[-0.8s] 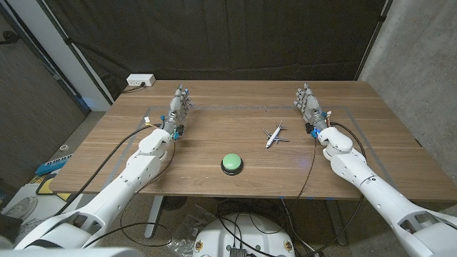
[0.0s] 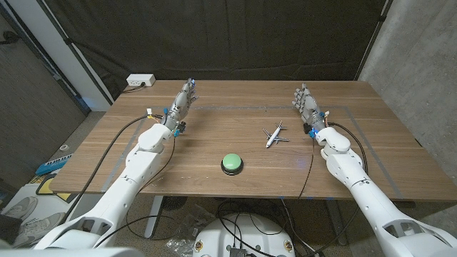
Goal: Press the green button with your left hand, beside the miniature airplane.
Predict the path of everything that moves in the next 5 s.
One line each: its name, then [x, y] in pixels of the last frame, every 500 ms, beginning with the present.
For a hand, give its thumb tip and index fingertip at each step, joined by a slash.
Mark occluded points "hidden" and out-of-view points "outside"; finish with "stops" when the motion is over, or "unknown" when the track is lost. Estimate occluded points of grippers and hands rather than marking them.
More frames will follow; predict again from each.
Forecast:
left robot hand: [197, 97]/[191, 79] [208, 98]/[205, 81] [219, 99]/[219, 82] [231, 101]/[233, 84] [239, 116]/[245, 97] [243, 131]/[252, 114] [248, 144]/[260, 127] [251, 156]/[263, 140] [250, 164]/[263, 149] [250, 170]/[262, 154] [250, 174]/[262, 158]
right robot hand: [293, 102]/[303, 84] [292, 104]/[302, 86] [290, 105]/[301, 88] [289, 107]/[299, 89] [288, 108]/[299, 91] [288, 109]/[298, 92] [290, 111]/[299, 94] [290, 112]/[300, 95] [290, 114]/[300, 97] stops

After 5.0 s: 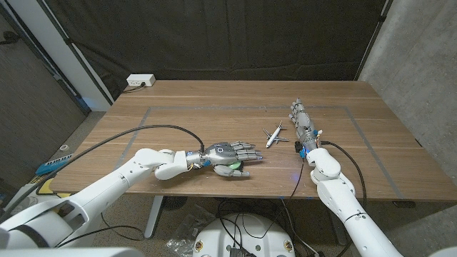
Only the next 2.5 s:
left robot hand: [250, 174]/[262, 158] [251, 174]/[264, 157] [253, 174]/[266, 156] [251, 166]/[262, 149] [248, 140]/[257, 121] [246, 114]/[251, 93]

